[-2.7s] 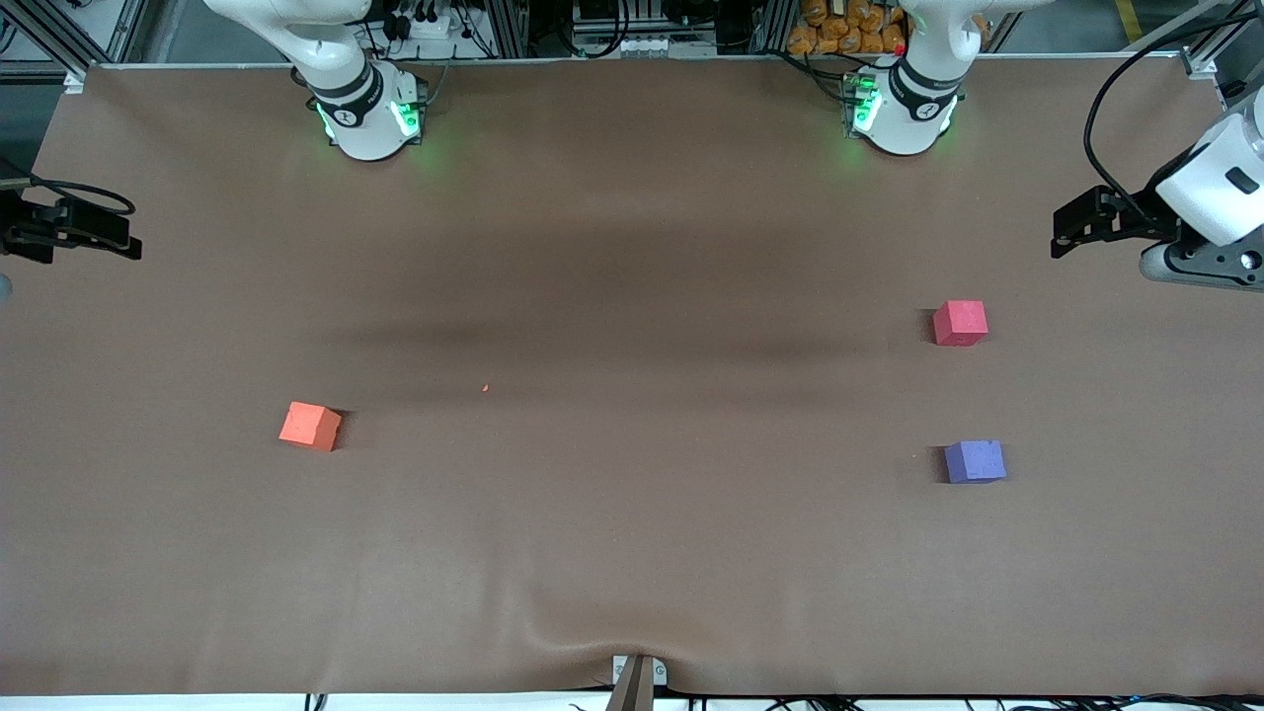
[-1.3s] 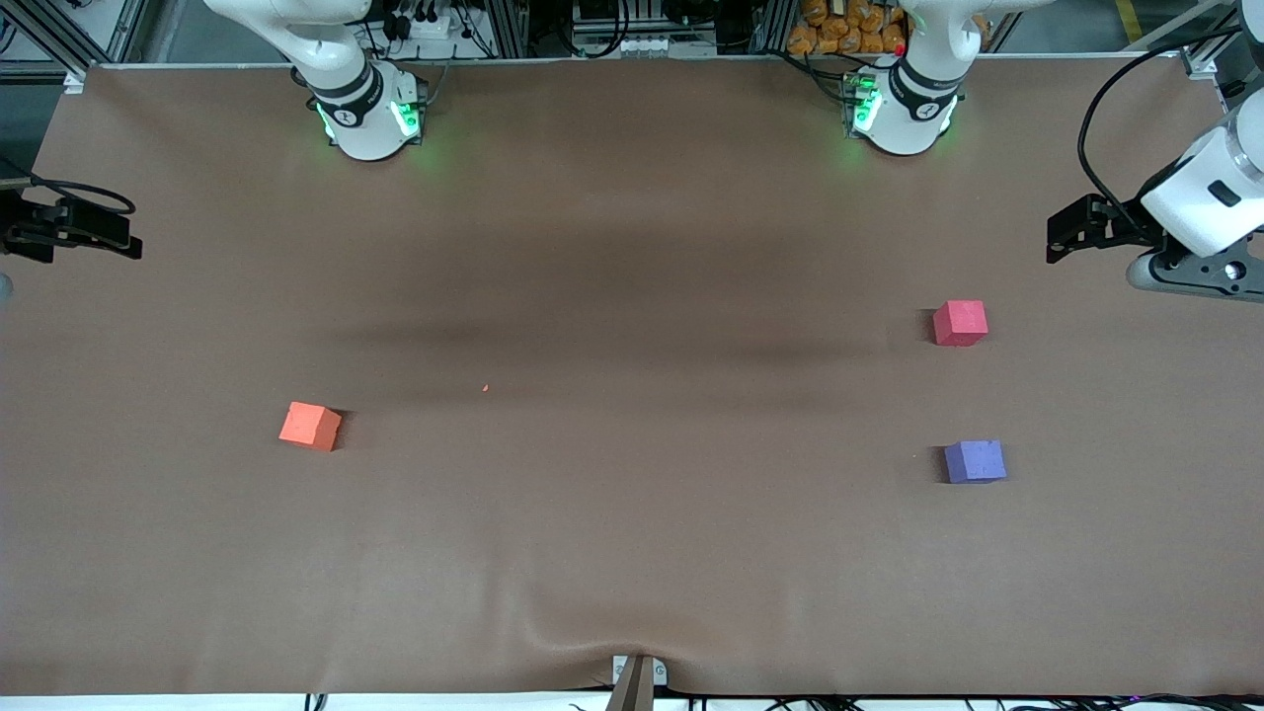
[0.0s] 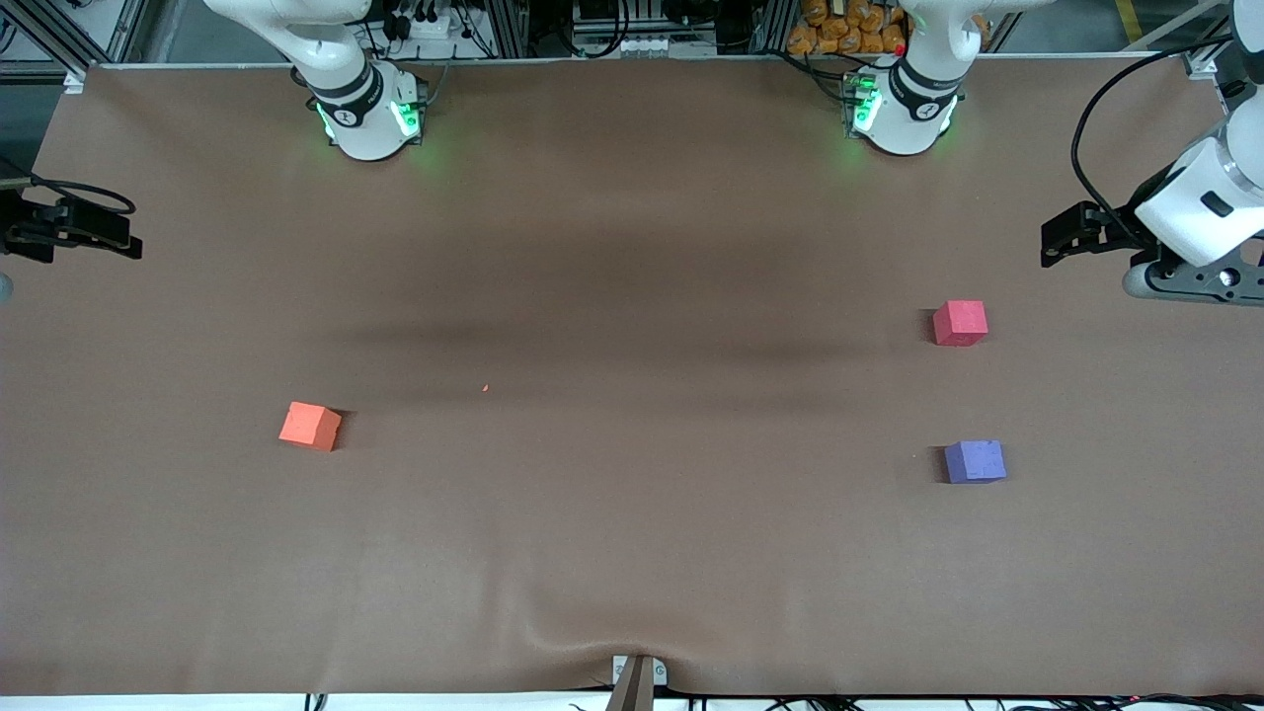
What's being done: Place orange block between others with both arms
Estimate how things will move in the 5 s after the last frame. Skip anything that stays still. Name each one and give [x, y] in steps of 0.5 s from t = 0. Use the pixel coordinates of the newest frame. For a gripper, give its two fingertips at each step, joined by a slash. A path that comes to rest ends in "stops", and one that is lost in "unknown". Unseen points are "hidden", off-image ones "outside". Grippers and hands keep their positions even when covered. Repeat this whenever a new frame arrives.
orange block: [310, 427] [310, 427] [310, 427] [310, 427] [310, 427] [310, 427] [311, 427] [313, 427] [329, 430] [418, 441] [578, 405]
robot's left gripper: [1047, 261]/[1129, 267] [1041, 261]/[1123, 267] [1040, 262]/[1121, 268] [1038, 264]/[1119, 270] [1036, 264]/[1117, 271] [1033, 266]/[1113, 273] [1027, 266]/[1107, 273] [1023, 266]/[1102, 272] stops
robot's right gripper: [56, 254]/[138, 250] [56, 254]/[138, 250] [61, 267]/[142, 263] [152, 375]/[220, 370] [236, 433]/[293, 430] [261, 436]/[314, 437] [270, 434]/[321, 437] [278, 436]/[327, 441] [297, 435]/[326, 438] [398, 453]/[427, 450] [573, 409]/[598, 407]

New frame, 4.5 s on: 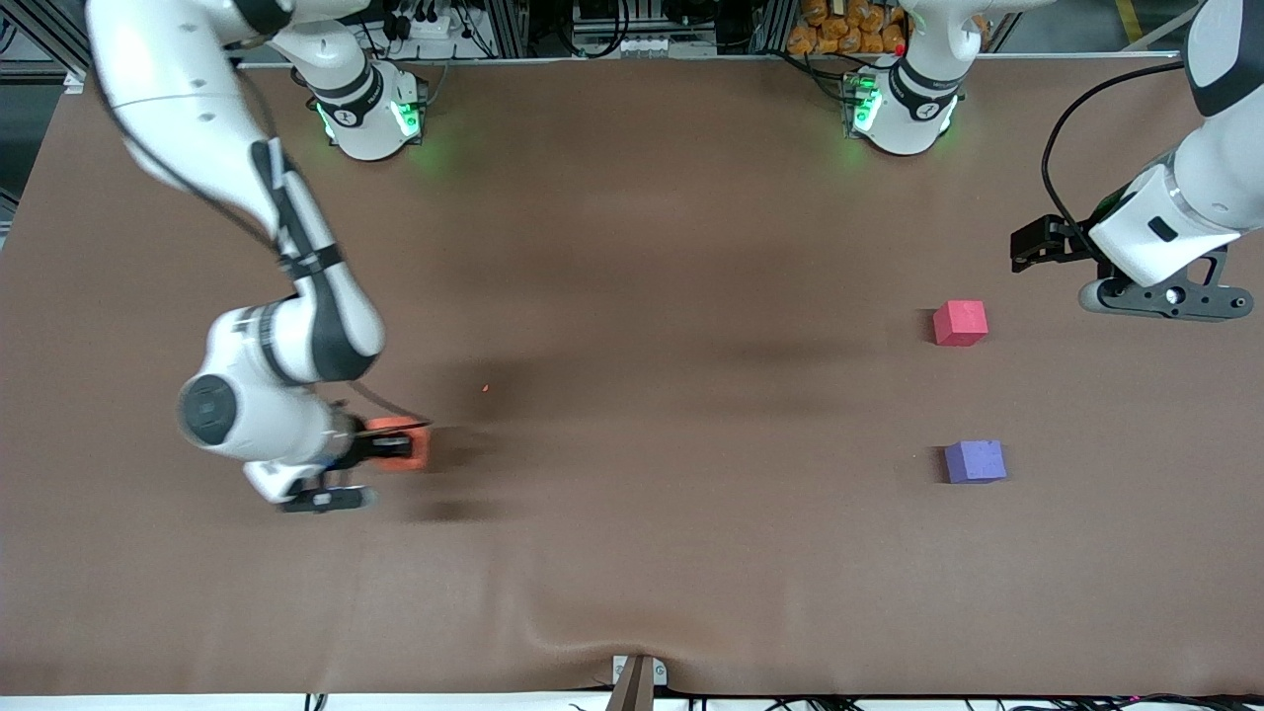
orange block: [401, 444] [575, 406] [607, 393] [638, 381] [638, 381] [638, 381] [638, 381] [638, 381] [638, 381] hidden hidden
robot's left gripper: [1018, 266]/[1096, 272] [1015, 266]/[1093, 273] [1012, 267]/[1089, 273] [1006, 267]/[1082, 272] [999, 269]/[1075, 273] [953, 300]/[1025, 298] [835, 349]/[900, 340] [707, 374]/[768, 373] [620, 384]/[675, 392] [612, 371]/[663, 383] [616, 376]/[666, 386]
robot's right gripper: [377, 455]/[406, 453] [563, 413]/[589, 412] [614, 383]/[640, 382] [611, 379]/[651, 378] [588, 393]/[636, 394] [387, 373]/[449, 369] [222, 310]/[291, 316] [122, 295]/[195, 302] [89, 290]/[169, 293] [89, 290]/[168, 294] [64, 287]/[143, 294]

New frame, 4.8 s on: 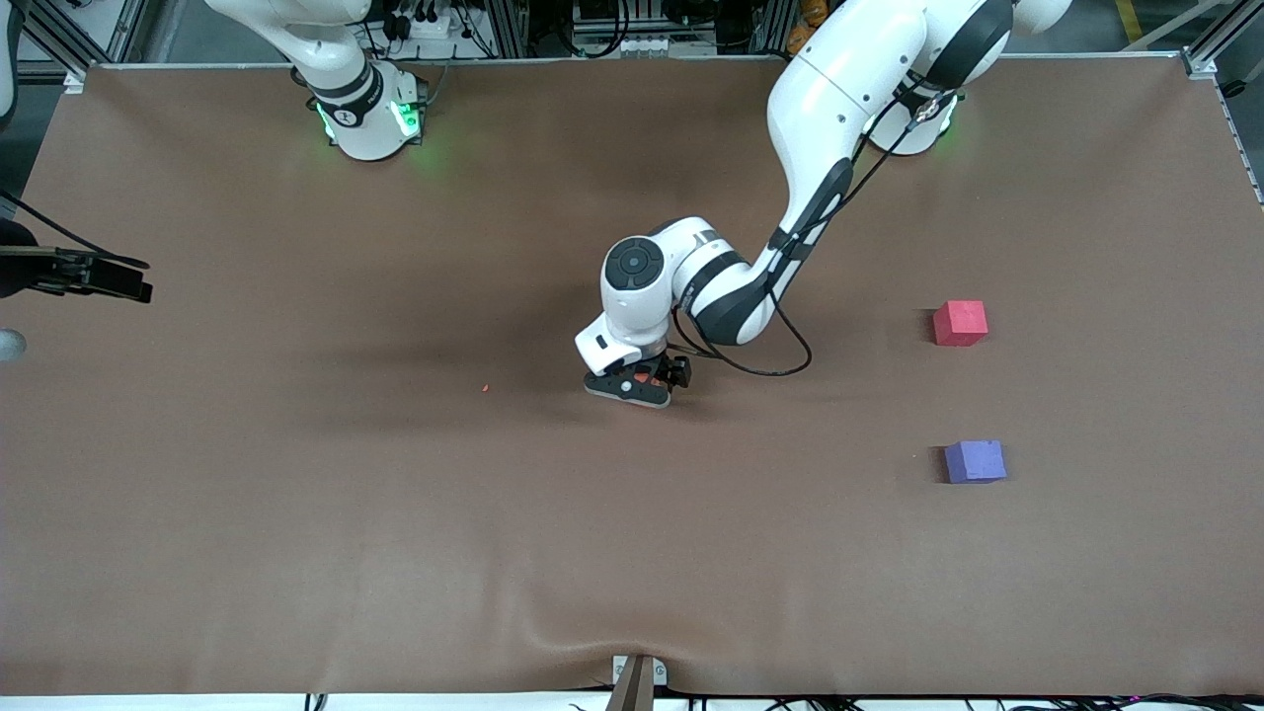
orange block: hidden hidden [725, 417] [866, 424] [942, 390] [954, 386] [962, 386] [968, 387] stops
robot's left gripper: [617, 374]/[667, 385] [622, 385]/[656, 387] [692, 421]/[724, 416] [861, 438]/[892, 427] [931, 395]/[962, 388] [939, 389]/[970, 385] [953, 388]/[983, 383] [956, 393]/[985, 389] [963, 396]/[992, 392] [957, 398]/[986, 394] [957, 405]/[990, 401]

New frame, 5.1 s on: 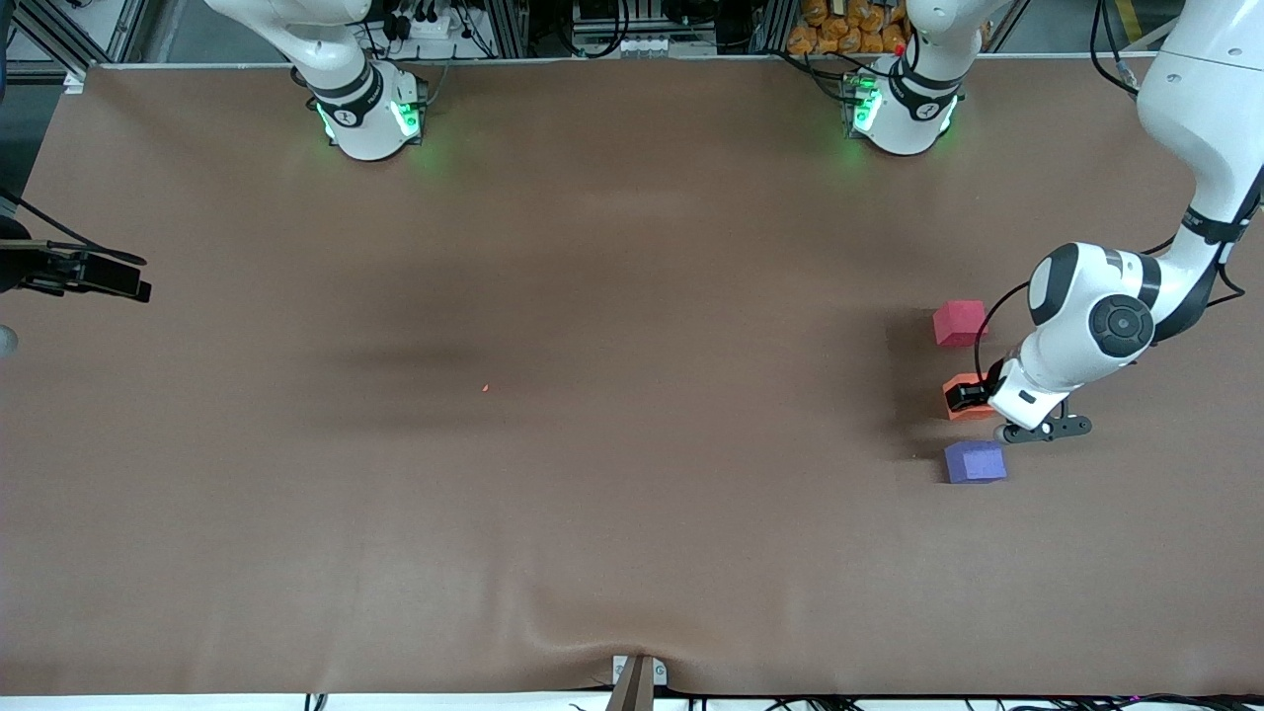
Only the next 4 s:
robot's left gripper: [956, 406]/[994, 401] [983, 404]/[1042, 396] [1048, 376]/[1119, 362] [1088, 308]/[1165, 300] [1069, 253]/[1155, 250] [1080, 230]/[1169, 227] [1073, 225]/[1161, 229] stops

